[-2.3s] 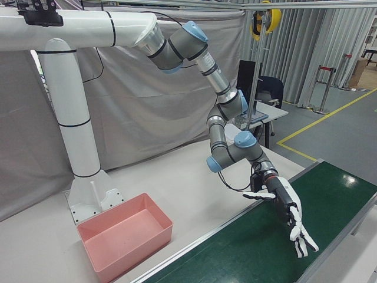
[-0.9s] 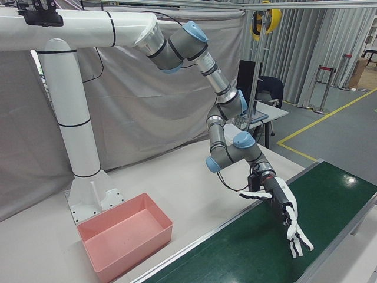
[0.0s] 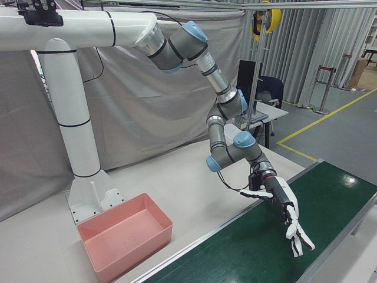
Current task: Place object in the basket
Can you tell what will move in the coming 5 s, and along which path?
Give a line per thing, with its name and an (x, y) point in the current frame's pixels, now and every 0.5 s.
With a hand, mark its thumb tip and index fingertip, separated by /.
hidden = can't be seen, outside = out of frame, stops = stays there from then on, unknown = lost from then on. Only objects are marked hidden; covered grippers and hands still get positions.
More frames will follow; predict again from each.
five-fingered robot hand: (240, 193)/(288, 237) (240, 193)/(288, 237) (240, 193)/(288, 238) (240, 193)/(288, 238) (240, 193)/(288, 238) (239, 192)/(288, 237) (239, 192)/(287, 236) (241, 189)/(289, 233) (245, 186)/(294, 226) (246, 184)/(294, 223) (246, 185)/(293, 223)

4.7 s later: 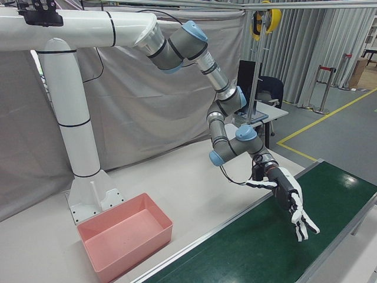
five-fingered robot hand: (246, 183)/(294, 222) (245, 186)/(293, 224) (244, 189)/(292, 227) (245, 190)/(293, 228) (248, 189)/(297, 228) (255, 187)/(304, 224) (256, 186)/(307, 222) stops

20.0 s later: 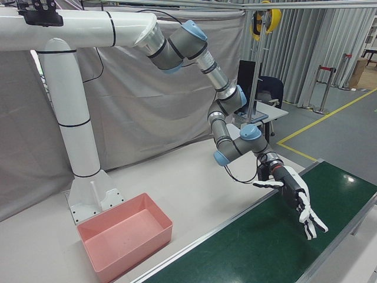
jar with yellow lid: hidden hidden hidden hidden hidden hidden hidden (146, 282) (149, 282) (153, 282) (156, 281)

